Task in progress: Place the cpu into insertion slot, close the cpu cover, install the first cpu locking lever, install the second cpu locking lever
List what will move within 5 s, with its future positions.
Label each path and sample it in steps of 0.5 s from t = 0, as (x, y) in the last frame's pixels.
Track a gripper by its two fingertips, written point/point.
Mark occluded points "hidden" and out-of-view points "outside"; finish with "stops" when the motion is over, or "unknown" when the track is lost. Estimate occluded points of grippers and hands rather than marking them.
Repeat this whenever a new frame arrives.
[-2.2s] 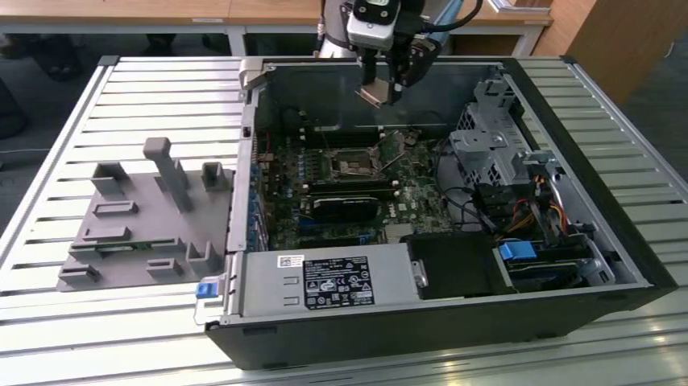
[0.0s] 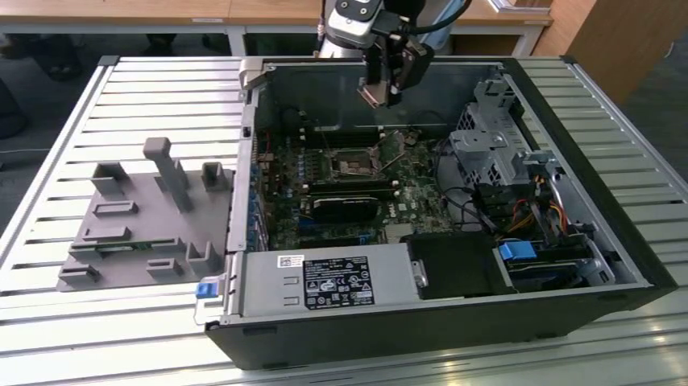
square silver CPU chip: (376, 94) (377, 95) (377, 96) (377, 96) (377, 98) (377, 99) (377, 100) (377, 101) (377, 104) (376, 106) (375, 109)
gripper: (389, 114)/(373, 95) (389, 115)/(374, 96) (389, 116)/(375, 96) (388, 116)/(376, 96) (387, 117)/(377, 97) (386, 117)/(377, 97) (384, 119)/(377, 98) (383, 121)/(376, 100) (382, 125)/(375, 105) (381, 128)/(374, 108) (379, 131)/(373, 110)

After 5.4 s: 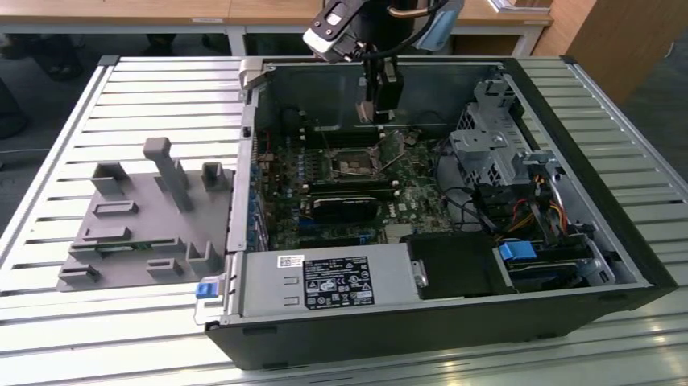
square silver CPU chip: (374, 112) (373, 114) (372, 116) (372, 118) (371, 120) (369, 124) (368, 127) (366, 131) (364, 135) (361, 139) (361, 142)
gripper: (378, 132)/(372, 112) (377, 134)/(372, 114) (377, 136)/(371, 115) (376, 138)/(371, 117) (375, 141)/(370, 121) (375, 145)/(369, 125) (372, 149)/(367, 129) (369, 152)/(365, 132) (367, 155)/(363, 136) (364, 159)/(359, 139) (362, 162)/(358, 142)

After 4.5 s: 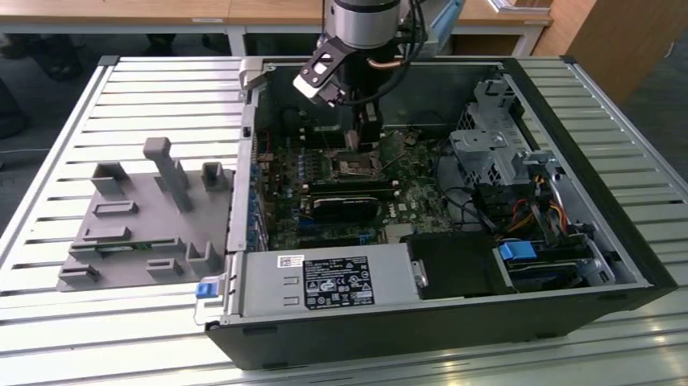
square silver CPU chip: (361, 139) (361, 142) (359, 145) (359, 148) (359, 151) (358, 155) (358, 157) stops
gripper: (364, 159)/(359, 139) (362, 162)/(358, 142) (362, 164)/(357, 145) (361, 167)/(357, 148) (360, 170)/(356, 151) (359, 173)/(355, 154) (358, 175)/(355, 156) stops

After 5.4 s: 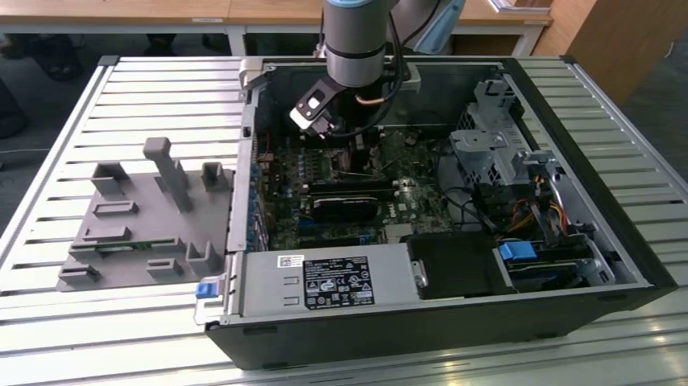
gripper: (355, 178)/(352, 160) (355, 180)/(352, 161) (355, 180)/(352, 162) (355, 180)/(352, 161) (355, 181)/(352, 160) (355, 180)/(352, 158) (356, 178)/(352, 156) (355, 173)/(353, 159) (355, 169)/(354, 162) stops

